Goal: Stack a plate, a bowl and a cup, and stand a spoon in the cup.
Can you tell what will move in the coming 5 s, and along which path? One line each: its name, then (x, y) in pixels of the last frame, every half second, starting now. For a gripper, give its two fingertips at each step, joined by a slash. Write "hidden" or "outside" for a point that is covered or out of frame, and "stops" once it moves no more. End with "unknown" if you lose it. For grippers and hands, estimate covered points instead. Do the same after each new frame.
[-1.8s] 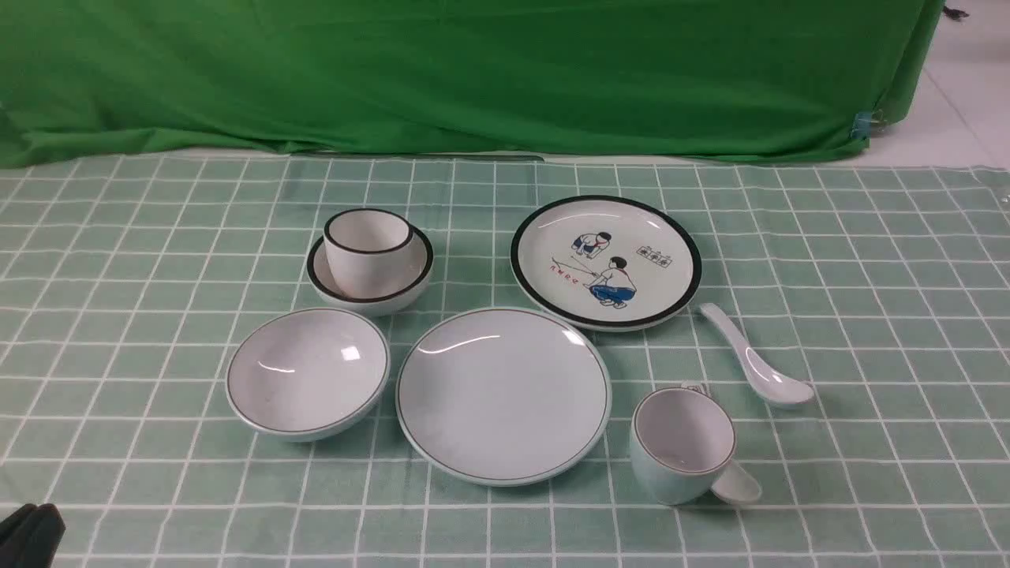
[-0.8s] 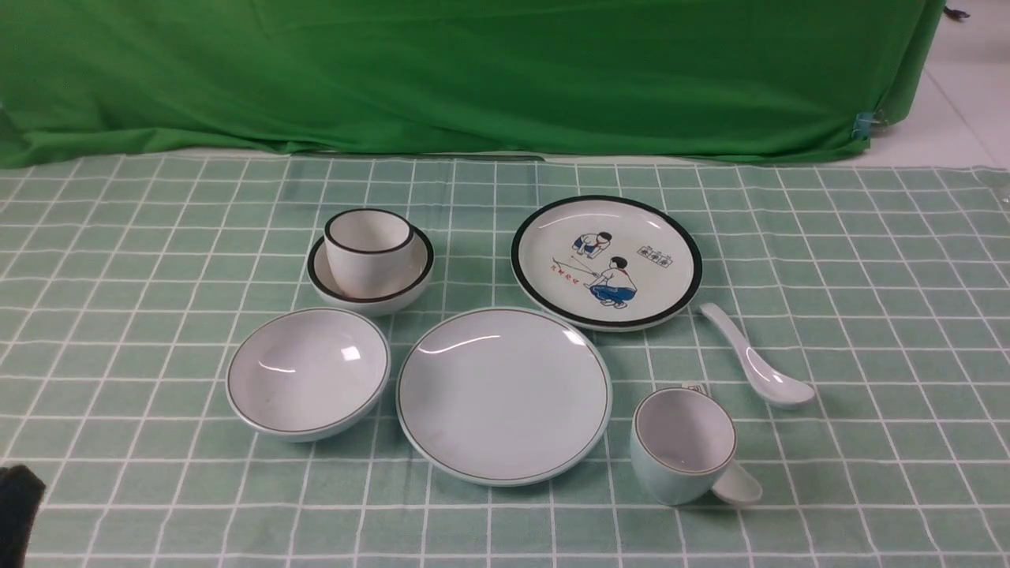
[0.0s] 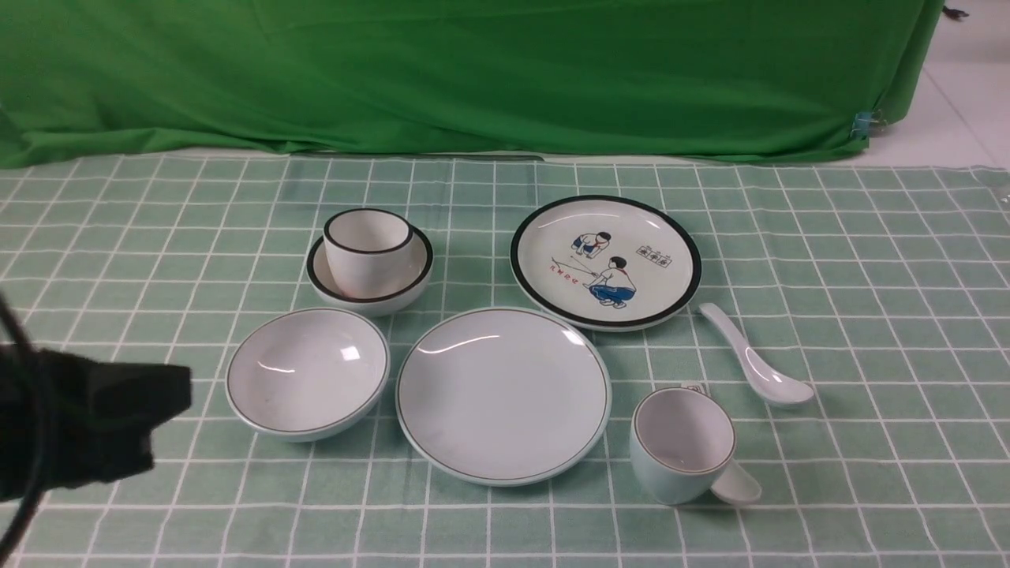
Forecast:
pale blue bowl: (308, 374) (308, 374) (308, 374) (308, 374) (293, 378) (396, 370) (487, 366) (500, 374) (503, 381) stops
robot's left gripper: (155, 398)/(157, 399) (327, 404)/(330, 405) (341, 416)/(347, 422) (305, 393)/(334, 436) (312, 413)/(316, 420) (400, 445)/(401, 449) (519, 418)/(519, 422) (508, 420)/(509, 430) (540, 384)/(565, 438) (432, 283)/(432, 284) (278, 430)/(278, 431)
robot's right gripper: outside outside outside (991, 483)/outside (954, 493)/(980, 477) (954, 487)/(983, 468) (955, 492)/(984, 473) (954, 497)/(986, 476) (926, 509)/(961, 486) (726, 445)/(771, 410) (637, 464)/(675, 433)

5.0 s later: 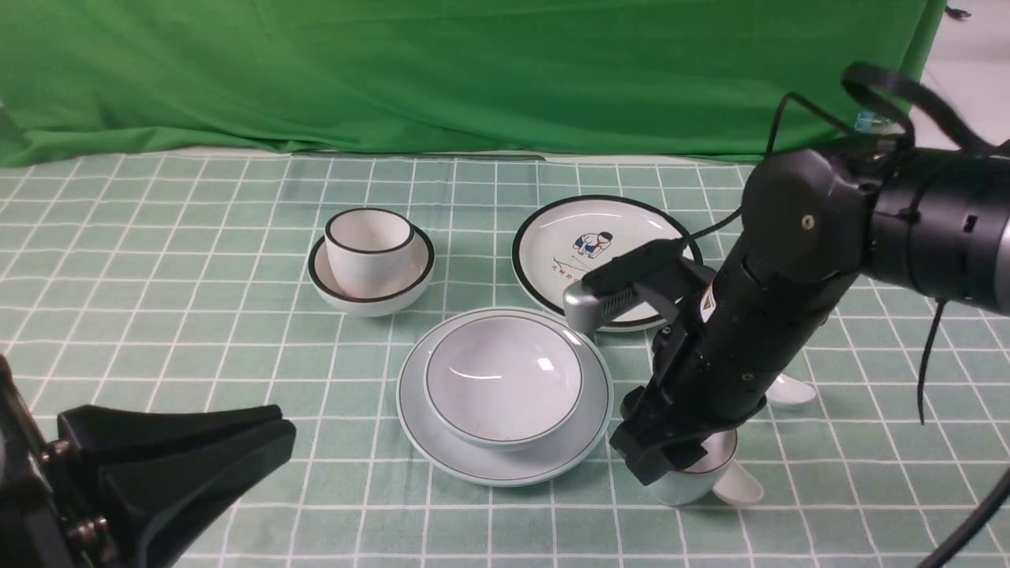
pale blue cup: (685, 447) (693, 447) (602, 394) (529, 353) (508, 361) stops
plain white ceramic spoon: (759, 361) (759, 361) (759, 361) (759, 361) (759, 361) (759, 361) (759, 361) (755, 363) (779, 365) (758, 330) (598, 283)
robot's left gripper: (278, 430)/(278, 431) (280, 430)/(281, 432) (280, 439)/(281, 441) (280, 446)/(281, 447) (280, 446)/(281, 448) (280, 447)/(281, 448) (280, 446)/(281, 447) (280, 444)/(281, 446) (280, 457)/(281, 458) (279, 471)/(280, 473) (279, 471)/(280, 473)
robot's right gripper: (637, 464)/(675, 433) (648, 474)/(655, 467) (528, 363)/(537, 356) (490, 381)/(497, 375) (468, 383)/(511, 352) (708, 232)/(737, 210) (737, 331)/(776, 319) (709, 341)/(746, 329) (695, 342)/(710, 336) (736, 255)/(744, 252) (540, 207)/(549, 202)

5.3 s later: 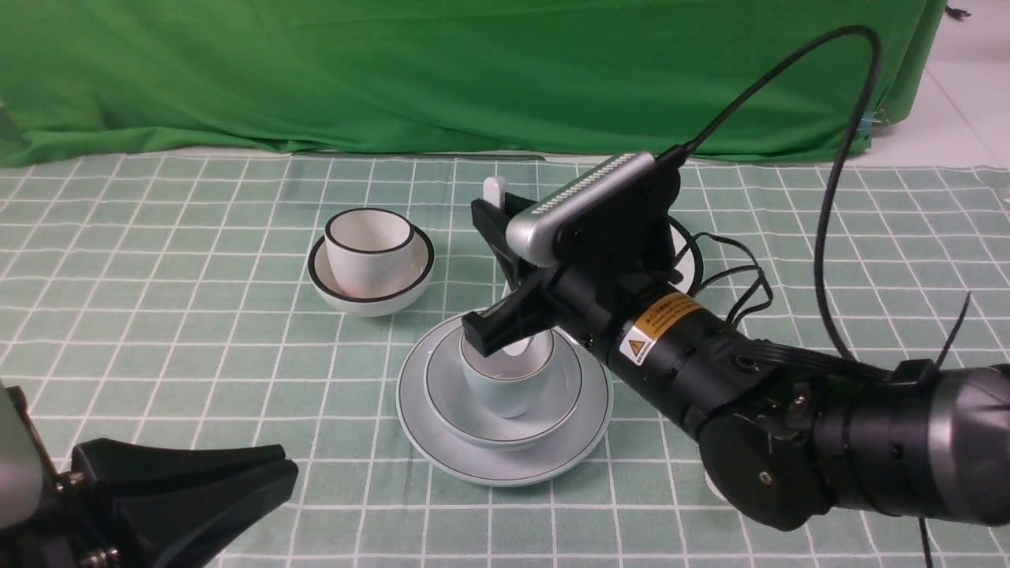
plain white ceramic spoon: (508, 278) (503, 293) (498, 308) (496, 317) stops
robot's left gripper: (279, 471)/(280, 473) (279, 471)/(280, 472) (279, 471)/(280, 472) (271, 431)/(272, 433) (196, 481)/(198, 483) outside outside outside outside outside (33, 511)/(35, 511)
robot's right gripper: (485, 209)/(495, 203) (483, 232)/(491, 227) (469, 263)/(504, 243) (507, 241)/(549, 216) (787, 468)/(789, 466) (838, 485)/(842, 480) outside outside outside stops

